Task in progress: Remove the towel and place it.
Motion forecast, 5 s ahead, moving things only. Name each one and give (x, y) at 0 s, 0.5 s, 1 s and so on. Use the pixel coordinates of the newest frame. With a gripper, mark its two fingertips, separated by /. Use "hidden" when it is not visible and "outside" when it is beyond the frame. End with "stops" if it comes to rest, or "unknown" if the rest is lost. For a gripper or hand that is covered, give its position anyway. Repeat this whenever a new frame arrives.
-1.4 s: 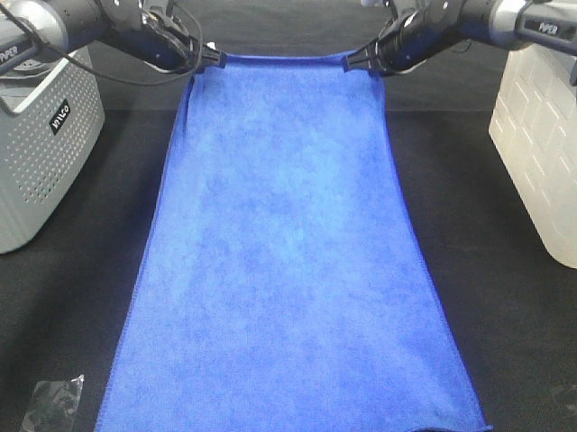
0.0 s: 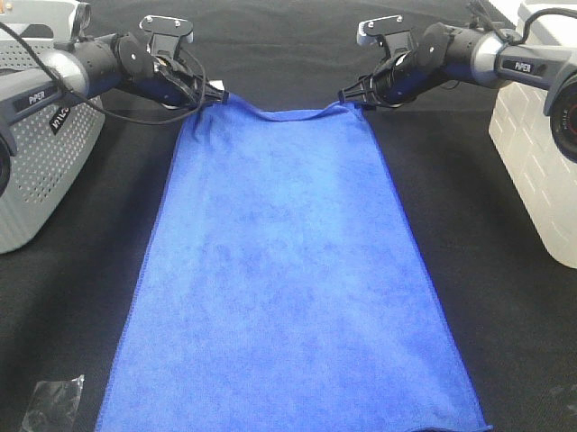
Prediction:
left gripper: (227, 95)/(225, 101) (225, 88)/(214, 99) (217, 99)/(205, 112) (217, 108)/(202, 121) (216, 106)/(198, 119) (209, 73)/(188, 90) (180, 58)/(144, 60) outside outside outside outside
right gripper: (340, 94)/(343, 102) (341, 94)/(347, 103) (342, 92)/(354, 109) (343, 88)/(356, 107) (344, 82)/(358, 103) (347, 71)/(359, 93) (372, 51)/(407, 51) outside outside outside outside

